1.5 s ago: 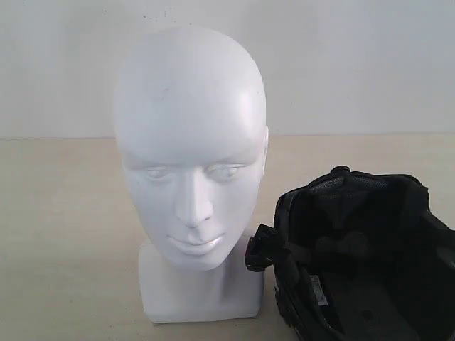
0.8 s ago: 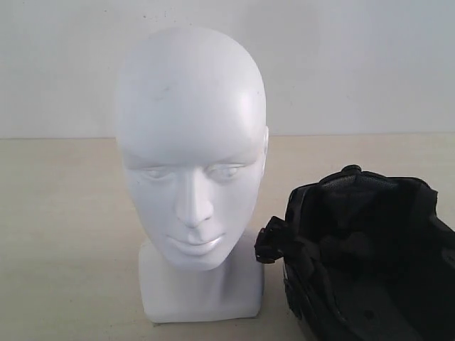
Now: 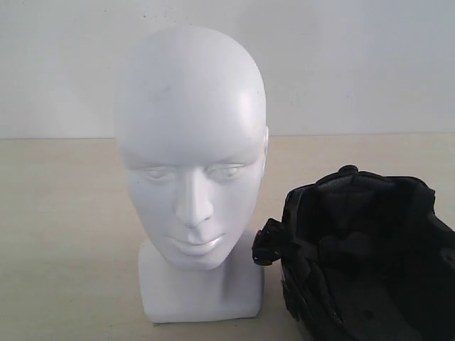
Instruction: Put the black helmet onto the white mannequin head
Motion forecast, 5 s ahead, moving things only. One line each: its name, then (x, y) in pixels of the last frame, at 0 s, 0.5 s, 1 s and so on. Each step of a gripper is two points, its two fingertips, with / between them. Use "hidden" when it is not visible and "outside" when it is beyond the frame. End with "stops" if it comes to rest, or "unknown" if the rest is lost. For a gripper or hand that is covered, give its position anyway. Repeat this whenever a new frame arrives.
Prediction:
right gripper: outside outside outside outside (328, 200)/(370, 224) (312, 220)/(355, 239) (295, 241)/(340, 253) (287, 257)/(332, 266) (285, 276)/(326, 281) (289, 295)/(321, 296) (300, 290)/(320, 288)

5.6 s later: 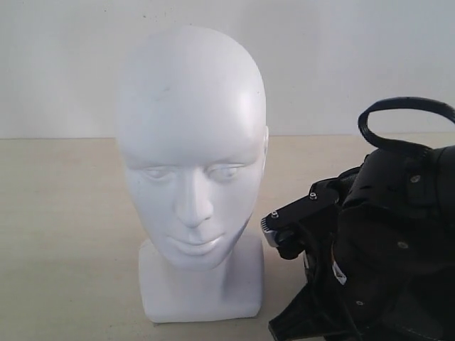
black helmet with tinted visor: (391, 259) (414, 250) (409, 226) (416, 161) (428, 87) (432, 30) (432, 22) (416, 33) (342, 15) (253, 3) (176, 6)
right gripper: (313, 291)/(328, 286) (344, 272)/(358, 267) (338, 207)/(354, 204) outside outside outside outside outside outside outside outside

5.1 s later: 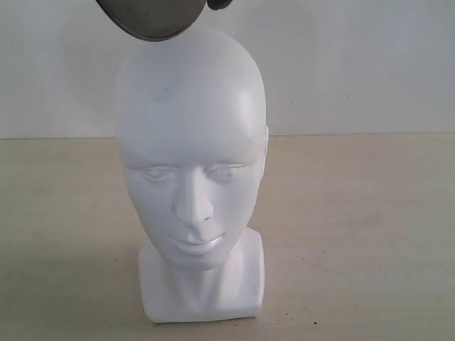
black helmet with tinted visor: (160, 7) (127, 8) (93, 10) (53, 29) (53, 48) (54, 66) (59, 69) (64, 66) (76, 66) (110, 65) (124, 69)
right gripper: outside outside outside outside outside (136, 5)/(147, 0) (139, 9)/(151, 1) outside outside (245, 7)/(256, 0) (251, 15)/(261, 4)

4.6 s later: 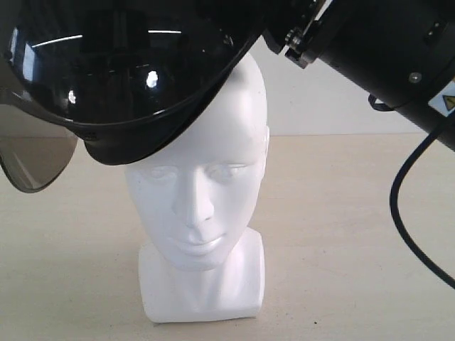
black helmet with tinted visor: (117, 65) (126, 69) (131, 77) (135, 82) (137, 81) (138, 80) (139, 80) (142, 78) (148, 80) (173, 94) (179, 101)
left gripper: outside outside outside outside outside outside outside outside outside (173, 2)/(168, 10) (193, 4)/(188, 15)
right gripper: (245, 7)/(256, 0) (252, 17)/(263, 5) (256, 20)/(266, 5) (259, 21)/(269, 3) (259, 20)/(269, 3) (259, 19)/(270, 3) (259, 18)/(270, 2) (267, 20)/(276, 2) (274, 28)/(281, 1) (329, 18)/(319, 0) (385, 9)/(382, 0)

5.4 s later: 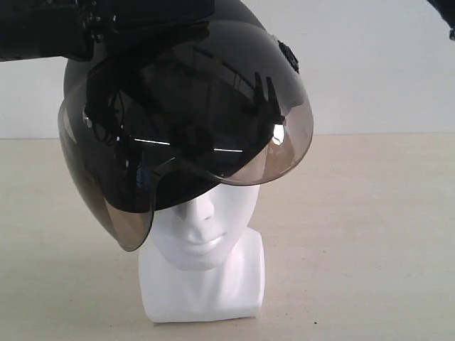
right gripper: (429, 1)/(435, 0) (392, 7)/(409, 3) outside (415, 156)/(424, 192) outside outside (383, 35)/(387, 49) (327, 59)/(346, 80) (302, 81)/(318, 102) (296, 81)/(308, 103) (281, 92)/(288, 114)

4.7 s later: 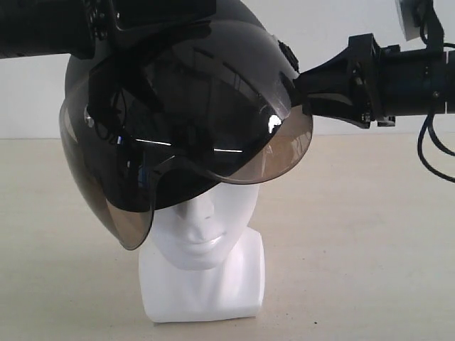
left gripper: (215, 6)/(209, 20) (215, 5)/(209, 19) (221, 7)/(214, 20) (226, 10)/(219, 21) (247, 14)/(237, 26) (272, 18)/(259, 31) (274, 20)/(260, 33) (273, 19)/(260, 32) (273, 18)/(259, 32) (273, 18)/(260, 32) (264, 17)/(252, 30)
right gripper: (293, 85)/(303, 107) (274, 96)/(279, 119) (285, 117)/(293, 136) (296, 138)/(307, 153) (296, 141)/(307, 155) (293, 139)/(304, 153) (295, 128)/(307, 142) (307, 113)/(312, 122) (334, 73)/(335, 83) (352, 22)/(355, 29) (354, 3)/(357, 7)

